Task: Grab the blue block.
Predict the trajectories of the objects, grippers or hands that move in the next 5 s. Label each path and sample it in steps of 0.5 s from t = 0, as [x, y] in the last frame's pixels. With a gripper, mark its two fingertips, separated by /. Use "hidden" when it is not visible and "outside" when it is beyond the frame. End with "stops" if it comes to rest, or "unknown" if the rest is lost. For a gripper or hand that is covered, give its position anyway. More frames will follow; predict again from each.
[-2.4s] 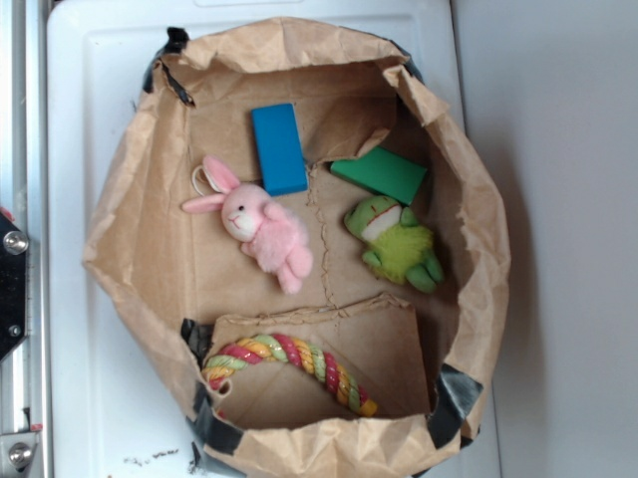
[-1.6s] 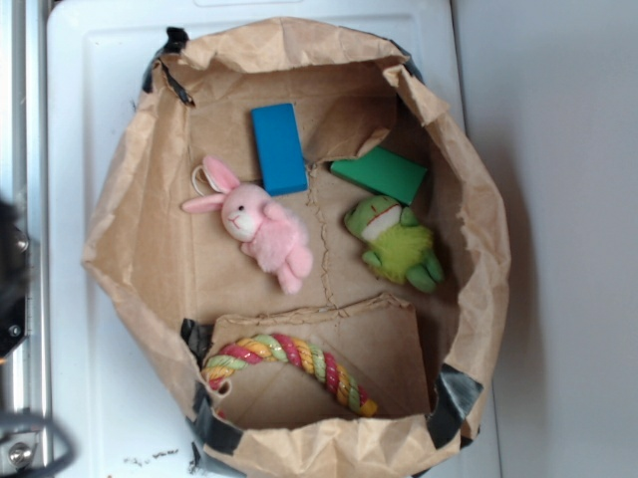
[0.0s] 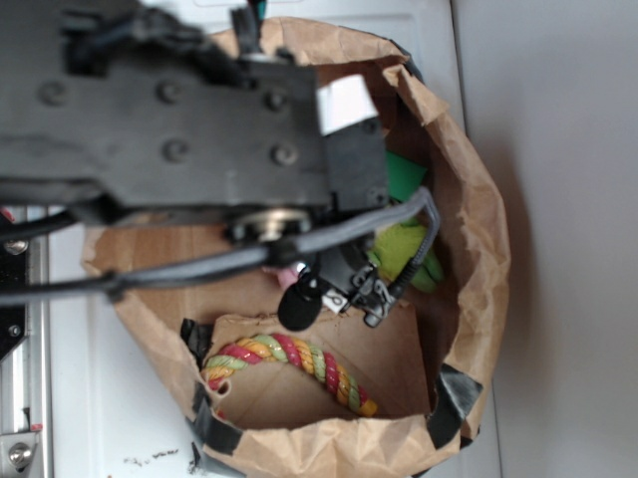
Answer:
black robot gripper: [246, 219]/[299, 265] [246, 217]/[299, 262] [246, 216]/[299, 261] [259, 207]/[314, 247] [273, 207]/[331, 241] [273, 204]/[334, 233] [274, 175]/[340, 196] [267, 165]/[333, 177] [255, 166]/[323, 173] [273, 162]/[338, 167] [271, 162]/[335, 167]

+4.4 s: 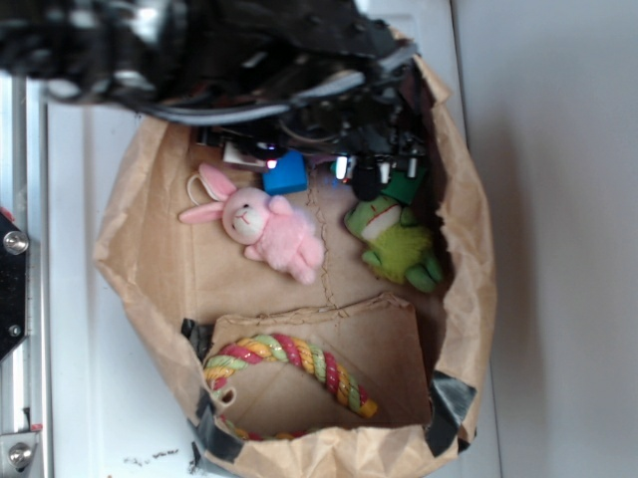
black robot gripper: [273, 162]/[339, 167] [271, 162]/[336, 167] [252, 167]/[317, 169] [250, 167]/[315, 163] [268, 160]/[331, 154] [267, 159]/[332, 155] [260, 161]/[324, 159] [249, 163]/[314, 161] [256, 156]/[318, 153] [262, 153]/[325, 150] [262, 152]/[324, 150]

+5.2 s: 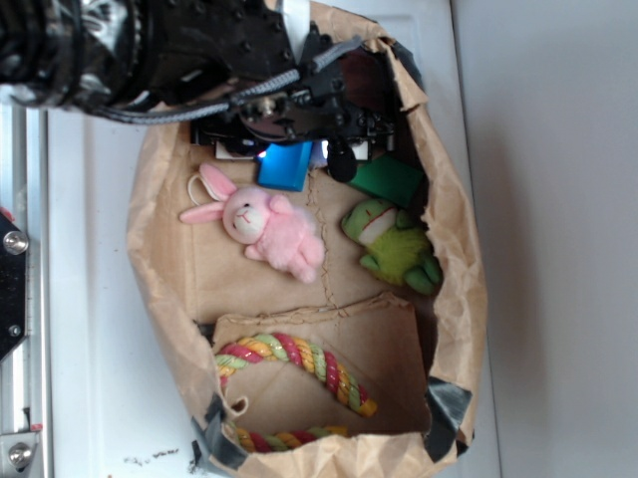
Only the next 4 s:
black robot gripper: [262, 152]/[323, 150] [260, 151]/[322, 151] [246, 156]/[310, 157] [237, 159]/[303, 159] [246, 152]/[310, 150] [255, 155]/[311, 152] [264, 157]/[311, 154] [257, 155]/[300, 168] [249, 152]/[289, 181]

